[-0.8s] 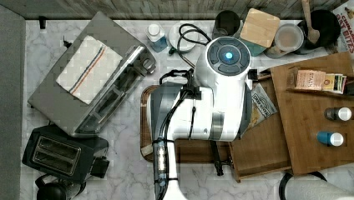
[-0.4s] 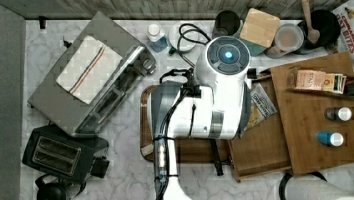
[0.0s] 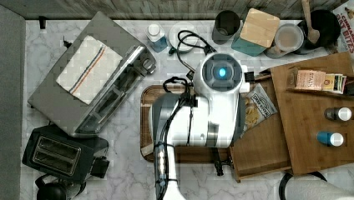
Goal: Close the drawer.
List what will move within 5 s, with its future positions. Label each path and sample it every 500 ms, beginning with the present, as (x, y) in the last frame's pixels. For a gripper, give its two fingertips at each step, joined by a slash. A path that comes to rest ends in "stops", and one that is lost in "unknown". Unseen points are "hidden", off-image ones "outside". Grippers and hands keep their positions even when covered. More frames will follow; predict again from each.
wooden drawer with black handle: (253, 128) (253, 128) (253, 128) (253, 128) (253, 128) (253, 128) (253, 128) (267, 124) (288, 120) (305, 116) (307, 115)
bag of potato chips: (251, 110) (251, 110) (251, 110) (251, 110) (251, 110) (251, 110) (251, 110) (265, 107) (274, 105) hidden hidden
gripper: (206, 91)/(201, 87) (192, 107)/(188, 105) (179, 118)/(174, 118) (188, 125)/(183, 127) (188, 128)/(184, 129) (198, 135)/(194, 136) (209, 135)/(205, 136) (224, 131)/(220, 132) (244, 125)/(240, 127) (264, 120)/(260, 122) (263, 121)/(259, 122)

